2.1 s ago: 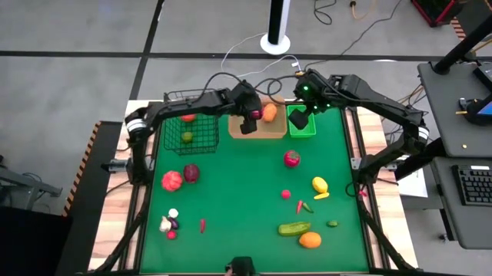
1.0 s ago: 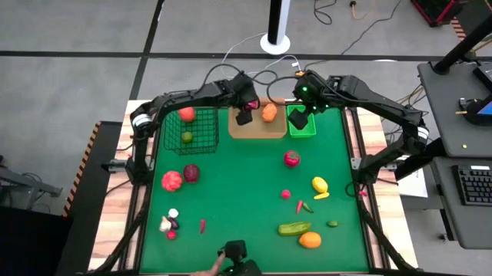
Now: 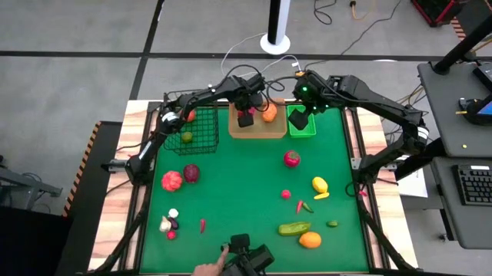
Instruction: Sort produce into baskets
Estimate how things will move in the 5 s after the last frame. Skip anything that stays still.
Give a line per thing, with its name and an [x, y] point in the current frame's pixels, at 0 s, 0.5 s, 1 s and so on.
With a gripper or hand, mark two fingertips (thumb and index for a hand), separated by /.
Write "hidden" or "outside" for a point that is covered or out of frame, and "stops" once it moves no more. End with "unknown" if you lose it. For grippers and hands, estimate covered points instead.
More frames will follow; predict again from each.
small red fruit: [286, 194] [286, 194] [286, 194] [286, 194] [286, 194] [286, 194] [286, 194] hidden hidden [274, 191] [267, 189]
human hand on the left: [224, 271]/[228, 246] [223, 272]/[227, 246] [222, 274]/[224, 250] [219, 274]/[217, 259] outside outside outside outside outside outside outside
robot's left gripper: [245, 105]/[247, 117] [245, 105]/[247, 118] [243, 103]/[246, 117] [240, 90]/[245, 105] [220, 122]/[226, 138] [211, 147]/[217, 163] [213, 148]/[220, 165] [218, 151]/[225, 168] [222, 154]/[228, 170] [226, 155]/[232, 172] [241, 166]/[241, 185]
robot's right gripper: [293, 116]/[304, 103] [293, 116]/[304, 103] [293, 116]/[304, 103] [293, 121]/[305, 109] [292, 156]/[299, 140] [289, 190]/[290, 173] [286, 203]/[287, 186] [286, 204]/[287, 187] [285, 199]/[286, 188] [280, 195]/[280, 190] [251, 192]/[250, 186]

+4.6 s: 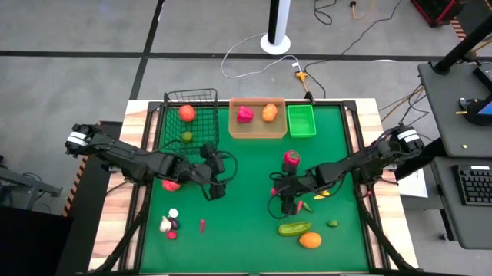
small red fruit: [274, 191] [265, 188] [256, 185] [252, 183] [252, 182] [251, 182] [251, 182] [247, 177] [227, 156] [211, 138] hidden
robot's left gripper: [232, 160]/[236, 177] [242, 168]/[242, 187] [246, 172]/[243, 193] [251, 176]/[248, 196] [259, 176]/[256, 196] [258, 176]/[256, 193] [257, 179]/[256, 186] [253, 171]/[253, 179] [234, 158]/[234, 166] [202, 119]/[204, 126] [189, 112]/[192, 117]
robot's right gripper: [272, 194]/[272, 189] [251, 193]/[249, 187] [253, 188]/[250, 182] [252, 186]/[250, 180] [252, 185]/[250, 179] [252, 185]/[250, 179] [252, 185]/[249, 179] [252, 180]/[248, 169] [257, 169]/[256, 156] stops

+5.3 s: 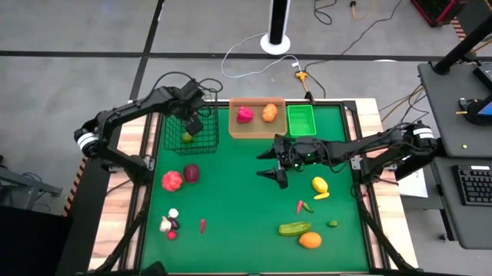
yellow lemon: [320, 185] [320, 185] [320, 185] [320, 185] [320, 185] [320, 185] [308, 179] [276, 175] [256, 176] [254, 176] [244, 165]
robot's left gripper: [189, 113]/[193, 119] [192, 114]/[198, 122] [209, 132]/[213, 142] [211, 148]/[215, 159] [215, 154]/[219, 165] [218, 155]/[221, 166] [227, 161]/[230, 173] [238, 164]/[240, 176] [246, 165]/[248, 180] [257, 170]/[258, 182] [251, 165]/[252, 173]
robot's right gripper: [256, 172]/[256, 158] [258, 173]/[260, 161] [281, 177]/[288, 168] [317, 186]/[328, 175] [320, 190]/[331, 179] [316, 190]/[325, 181] [312, 186]/[317, 181] [270, 181]/[271, 172] [252, 182]/[251, 172] [252, 181]/[251, 171] [252, 179]/[252, 165]

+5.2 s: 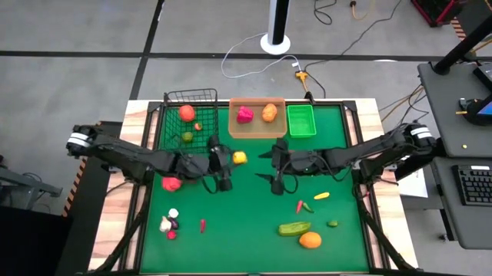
yellow lemon: [238, 158] [203, 122] hidden [205, 118] stops
robot's left gripper: [239, 150]/[242, 158] [196, 111]/[201, 116] [194, 108]/[200, 114] [194, 107]/[202, 115] [211, 123]/[218, 133] [218, 146]/[222, 158] stops
robot's right gripper: [255, 172]/[258, 157] [257, 170]/[261, 154] [257, 169]/[261, 153] [259, 169]/[263, 153] [265, 173]/[269, 157] [272, 180]/[275, 164] [275, 198]/[277, 182] [283, 216]/[284, 201] [292, 238]/[291, 220] stops

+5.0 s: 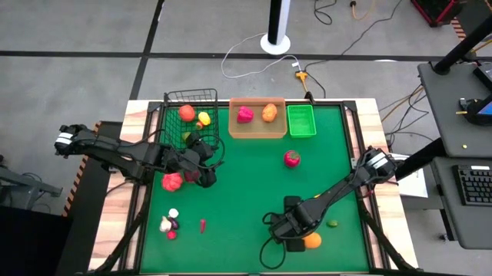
green zucchini: hidden hidden [294, 224] [277, 207] [253, 183] [241, 156] [250, 130] [263, 114] hidden [265, 115] [264, 117]
robot's left gripper: [219, 149]/[224, 161] [219, 149]/[224, 161] [219, 149]/[224, 161] [219, 149]/[224, 161] [216, 148]/[221, 161] [210, 145]/[215, 158] [213, 149]/[218, 161] [210, 145]/[216, 157] [208, 142]/[214, 153] [208, 140]/[215, 151] [208, 138]/[215, 149]
robot's right gripper: [290, 236]/[289, 219] [284, 234]/[282, 218] [282, 227]/[281, 218] [268, 211]/[266, 202] [242, 189]/[241, 179] [235, 161]/[236, 151] [244, 118]/[250, 111] [255, 112]/[260, 105] [259, 113]/[262, 106] [253, 109]/[257, 102] [252, 113]/[254, 105]

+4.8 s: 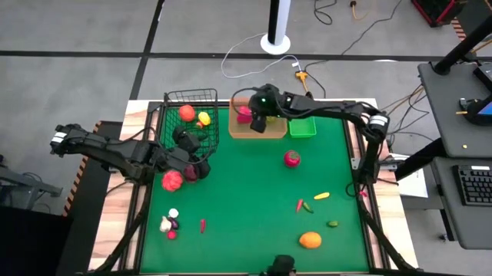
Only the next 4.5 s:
green zucchini: [264, 116] [264, 118] [264, 123] [263, 127] stops
robot's left gripper: [208, 138]/[215, 149] [208, 138]/[215, 149] [208, 138]/[215, 149] [208, 138]/[215, 149] [209, 141]/[216, 152] [216, 153]/[221, 164] [217, 167]/[222, 178] [199, 206]/[209, 214] [197, 218]/[207, 226] [198, 222]/[205, 229]
robot's right gripper: [251, 112]/[254, 104] [254, 116]/[257, 109] [257, 120]/[260, 112] [257, 121]/[260, 111] [257, 117]/[261, 107] [258, 136]/[261, 125] [269, 159]/[271, 146] [274, 168]/[276, 155] [274, 174]/[276, 161] [274, 175]/[276, 162]

